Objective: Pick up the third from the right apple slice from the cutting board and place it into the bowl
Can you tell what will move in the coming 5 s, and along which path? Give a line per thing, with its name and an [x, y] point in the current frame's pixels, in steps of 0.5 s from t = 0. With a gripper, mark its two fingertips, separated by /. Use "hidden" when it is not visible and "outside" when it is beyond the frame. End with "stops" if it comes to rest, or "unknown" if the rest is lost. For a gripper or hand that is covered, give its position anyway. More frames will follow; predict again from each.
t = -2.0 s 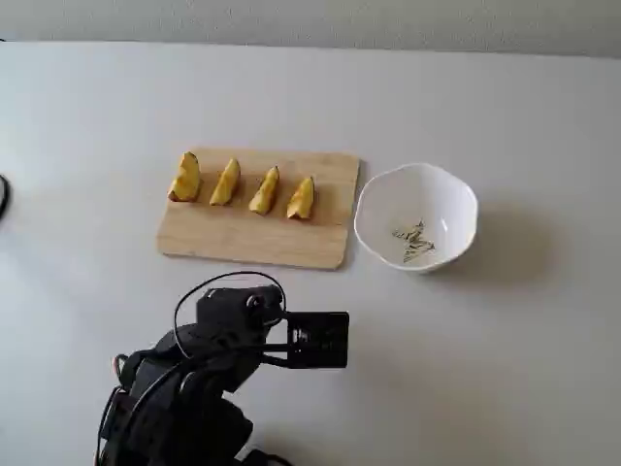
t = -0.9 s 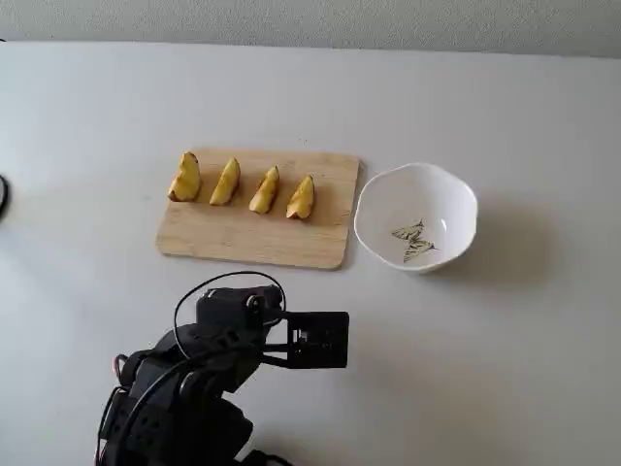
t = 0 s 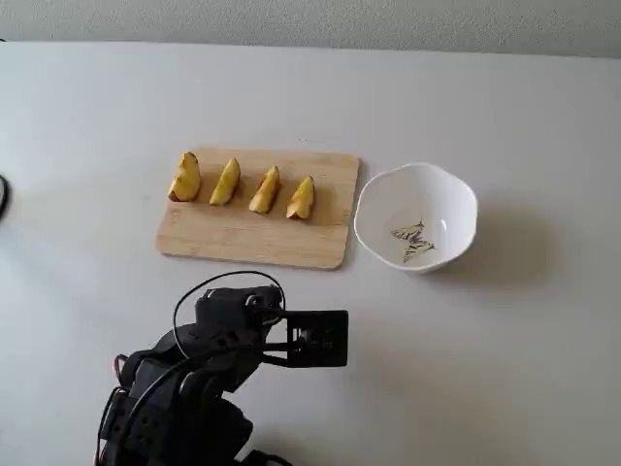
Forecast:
apple slice with red skin: [225, 183] [225, 183] [225, 183] [225, 183] [225, 183] [225, 182] [224, 181] [244, 173] [346, 133] [416, 142] [422, 212]
gripper: [278, 299]/[278, 299] [276, 299]/[276, 297] [229, 245]/[212, 222] [230, 187]/[205, 158] [239, 192]/[216, 167] [243, 199]/[225, 179] [243, 196]/[237, 189] [228, 178]/[223, 170] [318, 105]/[321, 92] [433, 160]/[441, 149] [427, 176]/[438, 155]

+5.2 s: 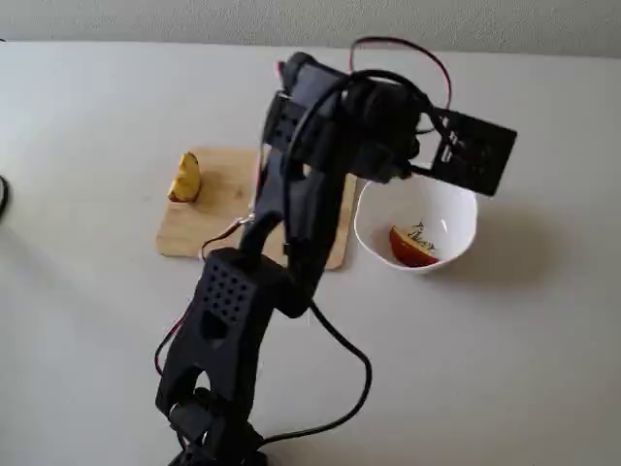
gripper: [409, 162]/[410, 159] [242, 46]/[242, 45] [99, 192]/[99, 191] [194, 238]/[194, 238] [268, 270]/[268, 270] [274, 296]/[274, 296] stops

